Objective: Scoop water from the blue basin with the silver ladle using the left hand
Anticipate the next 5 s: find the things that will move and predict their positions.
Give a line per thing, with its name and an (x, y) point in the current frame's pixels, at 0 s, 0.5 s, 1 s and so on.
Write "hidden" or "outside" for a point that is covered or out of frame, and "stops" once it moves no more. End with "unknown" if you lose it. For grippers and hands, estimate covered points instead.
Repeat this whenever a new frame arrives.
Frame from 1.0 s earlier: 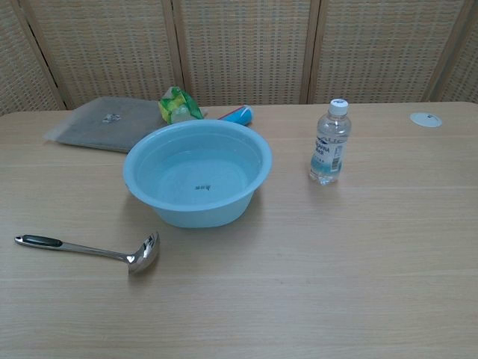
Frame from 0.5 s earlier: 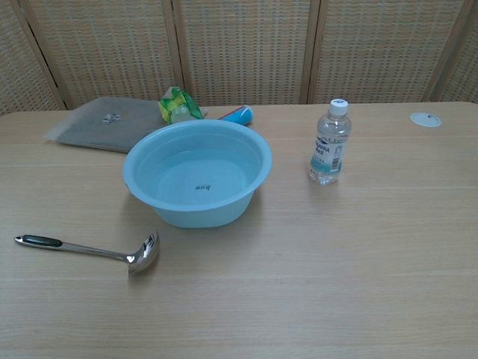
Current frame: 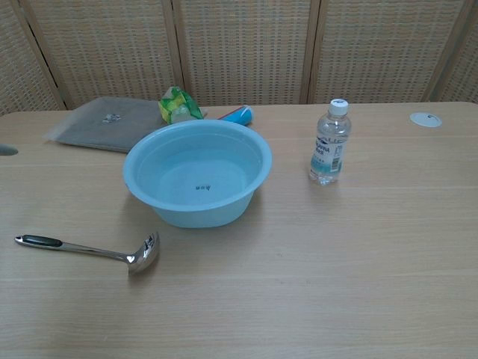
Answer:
silver ladle with black handle: (96, 251) (96, 251) (96, 251) (96, 251) (96, 251) (96, 250) (96, 252) (87, 228) (97, 198) (135, 133) (167, 122)
robot's left hand: outside (24, 229) (37, 233) (42, 236) (46, 241) (48, 241) (43, 224) (23, 199) (25, 154) (65, 79) (118, 72)

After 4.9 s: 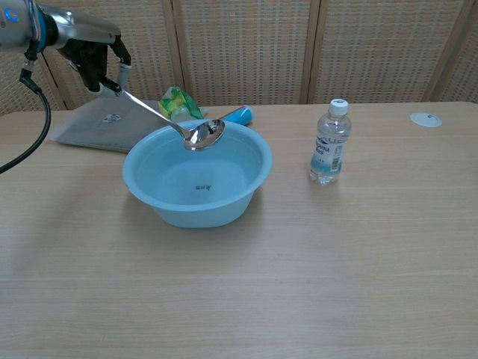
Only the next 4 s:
silver ladle with black handle: (166, 119) (173, 133) (180, 141) (191, 149) (189, 153) (183, 148) (186, 137) (188, 122) (184, 111)
robot's left hand: (106, 69) (141, 86) (152, 87) (174, 94) (167, 98) (151, 90) (149, 72) (147, 57) (129, 29)

